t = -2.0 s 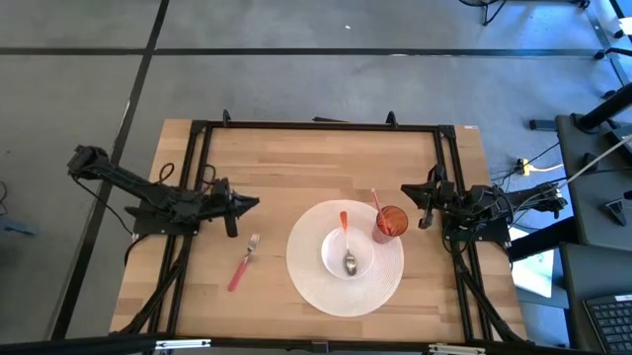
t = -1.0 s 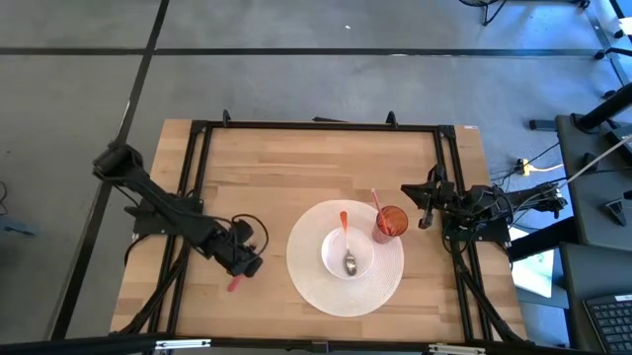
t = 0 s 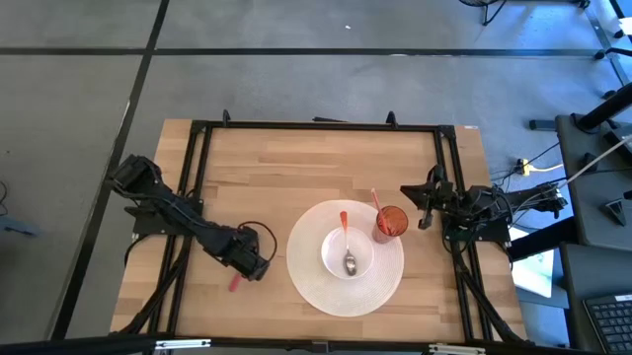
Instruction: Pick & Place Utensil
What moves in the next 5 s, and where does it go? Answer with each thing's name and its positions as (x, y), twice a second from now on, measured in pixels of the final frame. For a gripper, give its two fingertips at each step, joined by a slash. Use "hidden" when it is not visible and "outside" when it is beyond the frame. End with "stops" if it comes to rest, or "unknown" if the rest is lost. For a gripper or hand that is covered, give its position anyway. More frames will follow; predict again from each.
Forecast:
pink-handled fork: (244, 262) hidden (332, 231) hidden hidden hidden hidden (339, 247) stops
robot's left gripper: (243, 261)/(248, 264) (254, 246)/(255, 247) (306, 222)/(307, 224) (331, 241)/(331, 243) (332, 243)/(331, 245) (332, 243)/(330, 249) (314, 228)/(313, 231) (282, 208)/(282, 208) (234, 187)/(234, 187) (247, 194)/(247, 194) (249, 196)/(249, 197)
robot's right gripper: (400, 189)/(401, 188) (400, 190)/(401, 188) (400, 189)/(401, 188) (400, 190)/(400, 188) (400, 190)/(400, 188) (400, 190)/(400, 188) (400, 191)/(400, 189) (402, 202)/(402, 202) stops

